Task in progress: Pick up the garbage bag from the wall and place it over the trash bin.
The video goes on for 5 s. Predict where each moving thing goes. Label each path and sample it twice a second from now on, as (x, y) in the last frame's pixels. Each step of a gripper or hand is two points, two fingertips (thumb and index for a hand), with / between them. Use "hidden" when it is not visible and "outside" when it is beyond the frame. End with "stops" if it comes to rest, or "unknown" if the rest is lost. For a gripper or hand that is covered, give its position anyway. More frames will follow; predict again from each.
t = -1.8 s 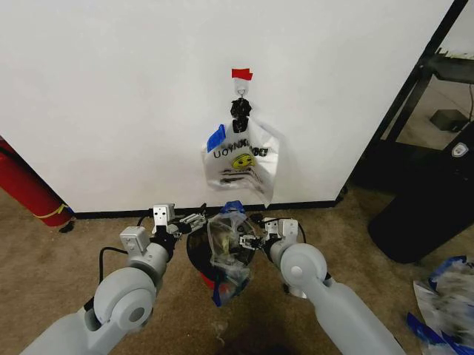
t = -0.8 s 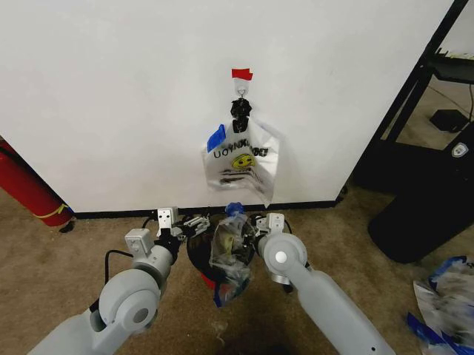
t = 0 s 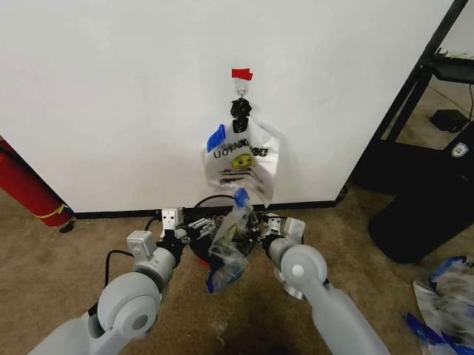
translucent plastic bag with blue handles: (230, 243) (237, 239) (241, 231) (241, 231) (239, 231) (237, 229) (235, 228) (232, 228) (228, 228) (234, 224) (240, 221)
red and black trash bin: (221, 234) (230, 230) (231, 226) (230, 228) (229, 229) (229, 229) (229, 229) (229, 227) (230, 226) (238, 222) (247, 219)
left robot hand: (195, 217)/(217, 218) (226, 220)/(247, 225) (227, 222)/(248, 217) (228, 222)/(246, 218) (225, 218)/(238, 215) (216, 213)/(224, 210) (207, 208)/(212, 206) (196, 206)/(201, 204) (185, 204)/(190, 201) (183, 202)/(194, 201) (181, 200)/(199, 200)
right robot hand: (253, 219)/(248, 234) (261, 220)/(256, 231) (262, 218)/(256, 228) (262, 218)/(256, 228) (261, 219)/(256, 229) (261, 219)/(256, 230) (262, 220)/(256, 230) (264, 221)/(259, 230) (267, 221)/(261, 230) (274, 220)/(268, 227) (281, 218)/(276, 224)
robot's left gripper: (184, 209)/(213, 208) (214, 198)/(246, 208) (212, 201)/(243, 212) (219, 207)/(246, 217) (223, 210)/(235, 213) (228, 208)/(228, 208) (202, 199)/(202, 199) (194, 203)/(194, 203) (187, 200)/(187, 200) (188, 206)/(189, 206) (180, 199)/(198, 200)
robot's right gripper: (251, 229)/(250, 229) (257, 225)/(257, 225) (258, 216)/(258, 216) (259, 214)/(259, 214) (259, 215)/(258, 215) (258, 216)/(257, 216) (257, 216)/(257, 216) (259, 215)/(259, 215) (263, 215)/(262, 215) (263, 215)/(263, 215) (279, 215)/(278, 215)

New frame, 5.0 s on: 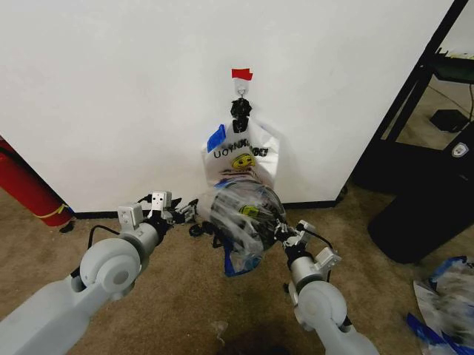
translucent plastic bag with blue handles: (240, 221) (251, 217) (254, 216) (252, 216) (252, 215) (251, 213) (247, 215) (244, 219) (245, 222) (247, 225) (240, 229)
red and black trash bin: (247, 219) (255, 216) (257, 215) (256, 216) (255, 216) (254, 214) (251, 215) (248, 219) (249, 222) (250, 226) (245, 230)
left robot hand: (181, 200)/(199, 200) (206, 224)/(229, 229) (218, 236)/(238, 242) (222, 241)/(234, 243) (220, 240)/(228, 238) (213, 240)/(221, 235) (208, 243)/(214, 238) (202, 233)/(212, 229) (193, 211)/(212, 209) (184, 190)/(213, 189) (192, 188)/(215, 184)
right robot hand: (281, 218)/(276, 224) (290, 219)/(284, 222) (294, 219)/(287, 222) (292, 220)/(285, 223) (291, 219)/(284, 222) (291, 219)/(284, 222) (289, 220)/(283, 223) (286, 223)/(280, 226) (288, 223)/(282, 227) (289, 223)/(283, 229) (284, 225)/(278, 231)
robot's left gripper: (180, 199)/(198, 200) (207, 216)/(234, 215) (217, 234)/(240, 238) (228, 240)/(237, 241) (229, 240)/(229, 240) (215, 236)/(215, 237) (210, 239)/(210, 239) (207, 240)/(209, 241) (188, 236)/(205, 237) (185, 189)/(211, 188) (195, 183)/(216, 179)
robot's right gripper: (279, 215)/(278, 215) (291, 217)/(290, 216) (289, 218)/(289, 217) (287, 218)/(287, 217) (286, 219)/(286, 219) (287, 218)/(287, 218) (281, 220)/(281, 220) (280, 221)/(280, 221) (283, 221)/(282, 221) (283, 219)/(283, 219) (276, 218)/(275, 218)

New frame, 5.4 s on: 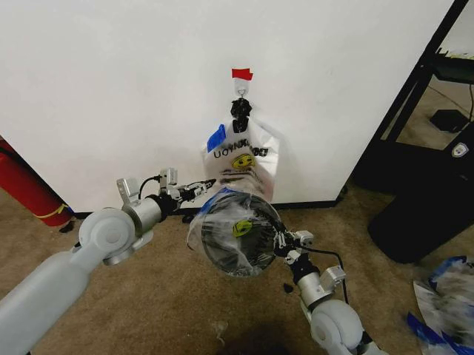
left robot hand: (199, 186)/(216, 180) (211, 193)/(225, 191) (216, 197)/(227, 194) (220, 198)/(230, 196) (218, 198)/(230, 195) (205, 192)/(216, 189) (195, 200)/(208, 197) (194, 196)/(207, 204) (193, 192)/(207, 210) (193, 197)/(209, 214) (190, 197)/(208, 212)
robot's left gripper: (201, 181)/(213, 179) (216, 190)/(222, 190) (225, 192)/(225, 192) (229, 195)/(229, 195) (231, 194)/(231, 194) (211, 190)/(211, 190) (195, 196)/(206, 196) (200, 194)/(205, 195) (191, 190)/(206, 201) (192, 197)/(210, 210) (189, 197)/(207, 209)

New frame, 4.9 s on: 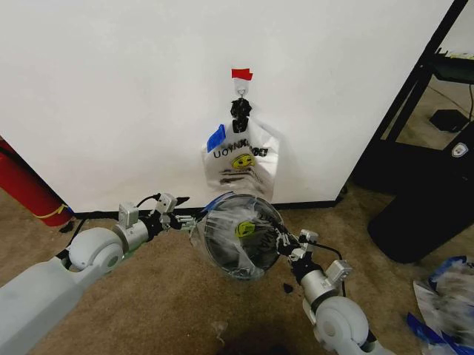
red and black trash bin: (244, 234) (241, 237) (238, 239) (237, 239) (237, 240) (236, 240) (237, 241) (237, 241) (238, 240) (240, 239) (243, 237)
left robot hand: (190, 198)/(207, 214) (194, 191)/(212, 204) (192, 194)/(209, 206) (195, 195)/(209, 207) (197, 196)/(209, 208) (200, 197)/(210, 209) (190, 188)/(205, 201) (189, 194)/(204, 209) (189, 196)/(205, 211) (186, 190)/(205, 203) (183, 185)/(206, 195)
robot's left gripper: (188, 197)/(206, 210) (193, 190)/(211, 201) (191, 194)/(208, 203) (187, 177)/(206, 183) (196, 189)/(214, 199) (198, 194)/(215, 205) (193, 189)/(210, 199) (189, 194)/(207, 204) (191, 205)/(208, 216) (187, 197)/(205, 209) (182, 187)/(202, 197)

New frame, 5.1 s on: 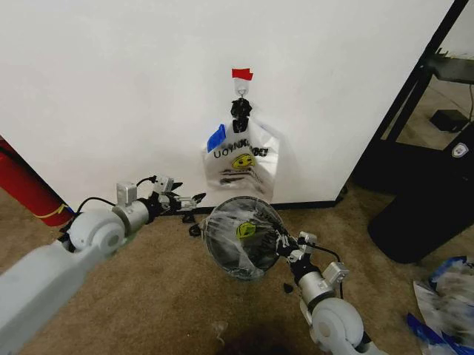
left robot hand: (182, 183)/(206, 194) (201, 200)/(218, 210) (221, 217)/(230, 226) (232, 232)/(238, 242) (238, 237)/(241, 250) (240, 235)/(243, 249) (243, 231)/(245, 244) (245, 228)/(247, 239) (253, 233)/(254, 243) (251, 231)/(252, 243) (245, 228)/(248, 239)
robot's left gripper: (183, 183)/(205, 192) (222, 206)/(236, 212) (231, 224)/(231, 225) (239, 238)/(239, 238) (238, 243)/(238, 243) (232, 242)/(232, 242) (244, 237)/(244, 237) (242, 227)/(242, 227) (252, 232)/(252, 232) (246, 232)/(246, 232) (240, 227)/(240, 227)

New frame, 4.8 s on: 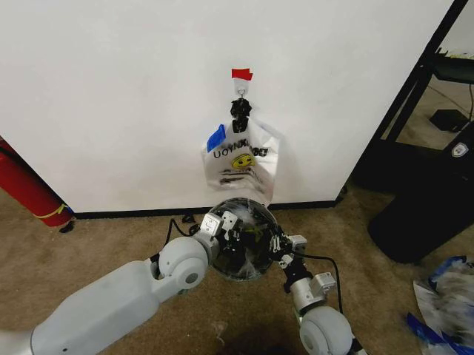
left robot hand: (243, 228)/(245, 240) (249, 228)/(252, 239) (255, 230)/(257, 240) (256, 230)/(258, 242) (254, 232)/(256, 244) (249, 228)/(251, 239) (252, 226)/(254, 236) (258, 227)/(260, 238) (257, 232)/(259, 244) (259, 238)/(260, 251) (263, 237)/(264, 251)
robot's left gripper: (239, 228)/(239, 228) (246, 223)/(246, 223) (254, 227)/(254, 227) (253, 228)/(253, 228) (251, 228)/(251, 228) (248, 227)/(248, 227) (250, 220)/(250, 220) (256, 222)/(257, 222) (247, 223)/(247, 223) (255, 239)/(255, 239) (263, 239)/(263, 239)

